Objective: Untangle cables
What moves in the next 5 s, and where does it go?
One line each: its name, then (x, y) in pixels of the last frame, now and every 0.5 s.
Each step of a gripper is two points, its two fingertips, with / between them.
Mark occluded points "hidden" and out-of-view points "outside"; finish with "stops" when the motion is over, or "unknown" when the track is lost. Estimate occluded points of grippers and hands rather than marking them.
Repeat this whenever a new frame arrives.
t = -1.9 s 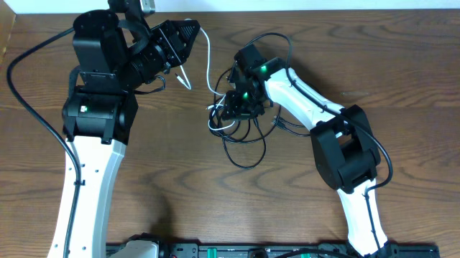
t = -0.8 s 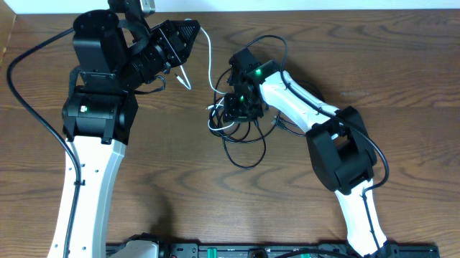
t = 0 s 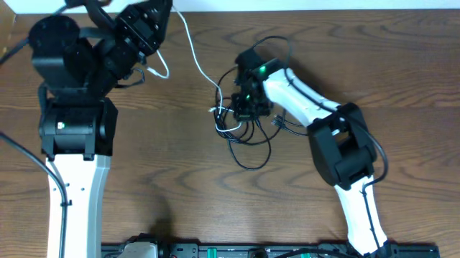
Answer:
white cable: (198, 72) (219, 44) (239, 57) (214, 51) (208, 49) (211, 45) (239, 44) (363, 37) (408, 43) (373, 19) (456, 55)
black cable with large USB plug: (257, 122) (305, 97) (302, 99) (293, 107) stops
black cable with slim plugs: (252, 125) (300, 93) (298, 97) (283, 109) (280, 111) stops
robot's left gripper: (169, 3)/(169, 2) (175, 14)/(175, 13) (171, 4)/(172, 4) outside outside outside (172, 5)/outside (178, 36)/(194, 23) (180, 43)/(196, 30) (177, 45)/(194, 32) (175, 45)/(192, 31)
robot's right gripper: (239, 118)/(239, 118) (284, 58)/(284, 58) (312, 54)/(327, 55) (278, 54)/(309, 41) (232, 77)/(245, 46) (207, 50)/(215, 31) (275, 20)/(275, 20) outside outside outside outside

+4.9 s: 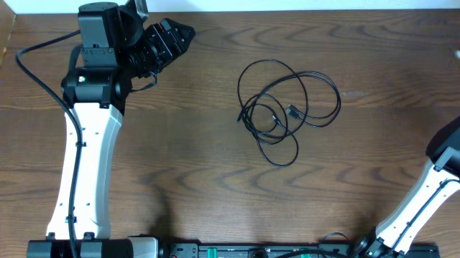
white cable: (458, 54) (451, 59) (448, 63) (447, 68) (446, 72) stops
robot's left gripper: (175, 45)/(193, 31) (174, 44)/(191, 31) (174, 45)/(191, 31) (175, 49)/(193, 37) (194, 55)/(217, 50) (218, 75)/(241, 72) (238, 91)/(260, 90) (246, 105)/(266, 104) (247, 111)/(263, 110) (240, 98)/(254, 97) (240, 98)/(248, 97)
robot's right gripper: outside outside outside outside (428, 25)/(455, 38) (373, 36)/(399, 44) (365, 39)/(392, 47) (362, 42)/(390, 49) (351, 46)/(380, 52) stops

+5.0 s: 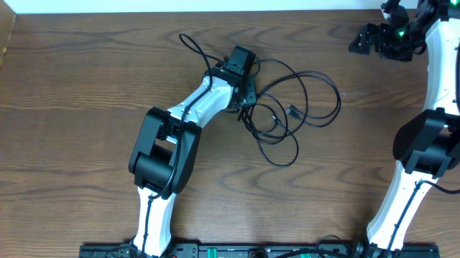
black cable with slim plugs: (280, 111) (280, 111) (280, 108) (274, 108) stops
robot's left gripper: (240, 98)/(248, 97) (241, 100)/(242, 100) (245, 80)/(246, 80) (250, 36)/(252, 36) (243, 21)/(244, 22) (241, 50)/(243, 50) (241, 50)/(243, 50) (241, 52)/(242, 52) (237, 53)/(248, 53) (232, 57)/(251, 58) (231, 65)/(250, 65)
robot's right gripper: (350, 48)/(379, 54) (350, 49)/(378, 55) (341, 49)/(369, 54) (329, 51)/(357, 54) (316, 64)/(344, 66) (308, 71)/(335, 72) stops

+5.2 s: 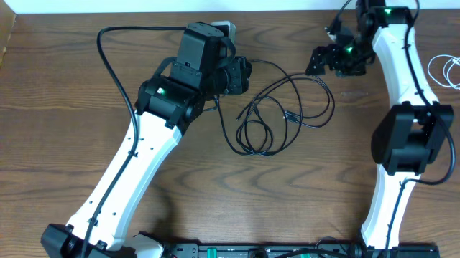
black cable with large USB plug: (283, 113) (283, 113) (283, 113) (283, 113) (283, 113) (283, 113) (283, 113) (284, 113) (285, 115) (287, 94) (282, 84)
black cable with slim plugs: (271, 108) (271, 108) (271, 108) (271, 108) (271, 108) (271, 108) (271, 108) (272, 109) (273, 111) (259, 83) (242, 64)
robot's left gripper: (232, 67)/(251, 67) (233, 69)/(252, 69) (236, 74)/(254, 73) (256, 88)/(273, 88) (261, 96)/(275, 100) (260, 95)/(273, 101) (260, 96)/(271, 102) (260, 98)/(270, 103) (263, 103)/(264, 104) (264, 44)/(266, 45) outside
robot's right gripper: (309, 72)/(336, 73) (335, 59)/(366, 61) (335, 59)/(367, 61) (336, 60)/(367, 61) (336, 60)/(367, 61) (335, 60)/(367, 61) (335, 60)/(367, 61) (335, 60)/(367, 61) (335, 60)/(367, 61) (326, 59)/(358, 59) (320, 60)/(351, 59)

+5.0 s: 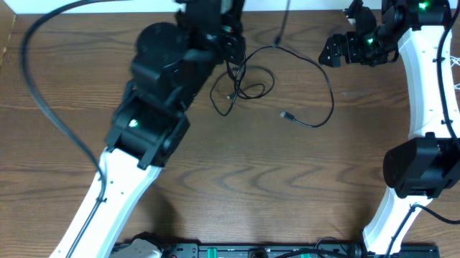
black cable with large USB plug: (282, 84) (277, 97) (277, 99) (275, 99) (281, 92) (304, 70) (334, 64) (373, 72) (404, 77) hidden (444, 140)
black cable with slim plugs: (242, 64) (234, 73) (234, 76) (229, 74) (234, 66) (231, 52) (208, 75) (184, 93) (164, 105) (178, 97) (201, 85)
robot's left gripper: outside outside outside outside (212, 2)/(214, 2) (155, 21)/(156, 21) (119, 30)/(120, 29) (94, 44)/(96, 43) (117, 43)/(118, 42) (133, 41)/(135, 41) (174, 34)/(175, 34)
robot's right gripper: (320, 60)/(351, 59) (295, 69)/(319, 54) (269, 71)/(285, 49) (255, 70)/(264, 46) (271, 62)/(271, 62) (370, 35)/(370, 35) (414, 46)/(414, 46) (452, 60)/(452, 60) outside outside outside

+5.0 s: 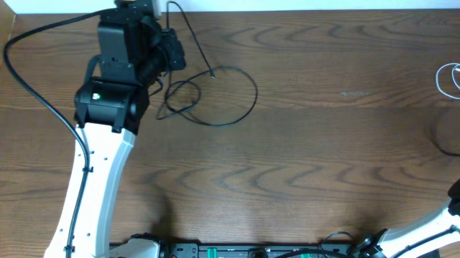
black cable with large USB plug: (444, 140) (417, 86) (418, 93) stops
black cable with slim plugs: (201, 85) (216, 72) (227, 64) (231, 61) (231, 61) (236, 66) (248, 78) (297, 67) (400, 60) (435, 107) (442, 114)
robot's left gripper: (174, 34)/(175, 34) (192, 10)/(194, 10) outside outside outside outside outside (184, 54)/(219, 44) (183, 55)/(219, 50) stops
robot's right gripper: outside (445, 13)/outside (395, 13)/(427, 17) (281, 36)/(300, 31) (238, 53)/(257, 50) (213, 66)/(229, 71) (238, 91)/(238, 91) (309, 53)/(309, 53) outside outside outside

